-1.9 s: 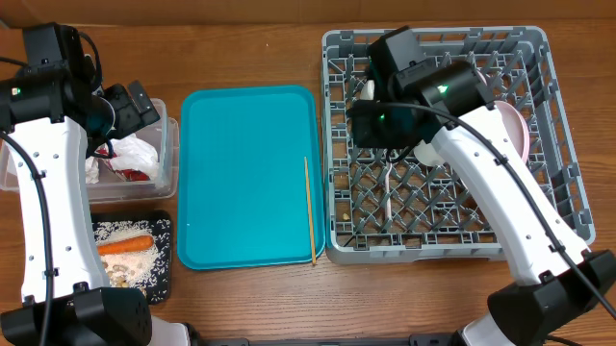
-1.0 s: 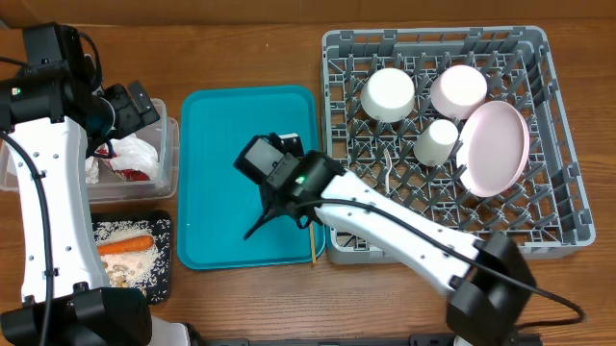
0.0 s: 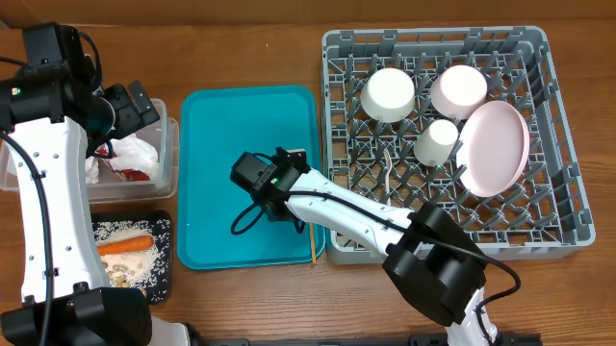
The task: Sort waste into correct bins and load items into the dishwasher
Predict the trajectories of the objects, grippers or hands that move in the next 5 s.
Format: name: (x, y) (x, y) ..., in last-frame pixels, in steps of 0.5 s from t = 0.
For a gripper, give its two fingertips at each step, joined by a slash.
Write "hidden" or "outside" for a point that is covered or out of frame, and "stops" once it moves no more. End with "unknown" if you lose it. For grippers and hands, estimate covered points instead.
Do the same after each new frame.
wooden chopstick: (310, 210) (310, 210) (310, 210) (309, 212) (305, 202) (330, 174) (385, 153) (402, 161) (403, 180) (403, 186) (403, 186)
robot's right gripper: (297, 204)/(308, 203) (304, 203)/(317, 201) (307, 204)/(314, 203) (309, 205)/(310, 205) (306, 200)/(306, 200) (327, 163)/(327, 163) (402, 146)/(402, 146) (404, 155)/(404, 155) (398, 153)/(410, 152) (345, 146)/(356, 146) (324, 151)/(339, 149)

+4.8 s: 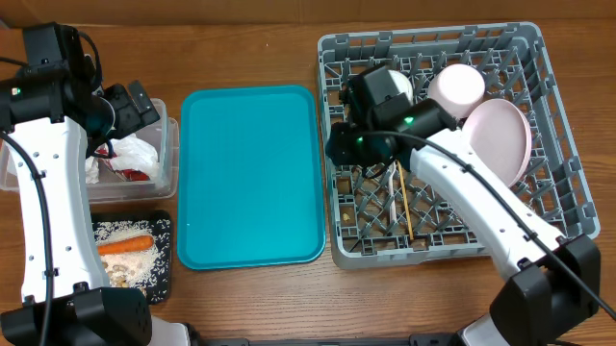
robot's right gripper: (328, 152)/(342, 151) (321, 148)/(338, 147) (307, 136)/(353, 134) (310, 134)/(356, 132) (279, 70)/(326, 49) (467, 101)/(545, 80) (527, 187)/(608, 185) (486, 189)/(552, 186) (463, 186)/(520, 183) (449, 191)/(501, 190) (447, 195)/(500, 193)

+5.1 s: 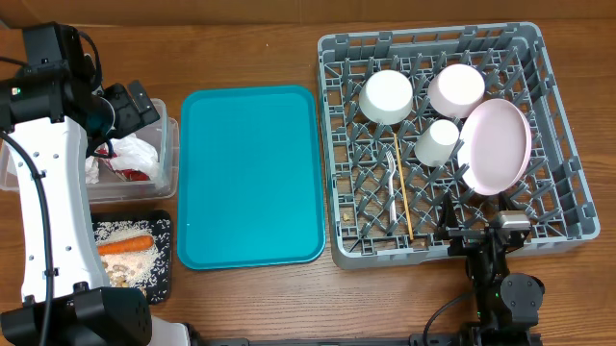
robot's left gripper: (101, 141)/(150, 113) (101, 141)/(149, 113) (101, 141)/(150, 113) (87, 135)/(145, 107) (69, 202)/(141, 180) (114, 196)/(168, 178) (137, 196)/(182, 185) (151, 197)/(194, 190) (153, 203)/(197, 192) (158, 204)/(209, 200) (160, 204)/(213, 203)

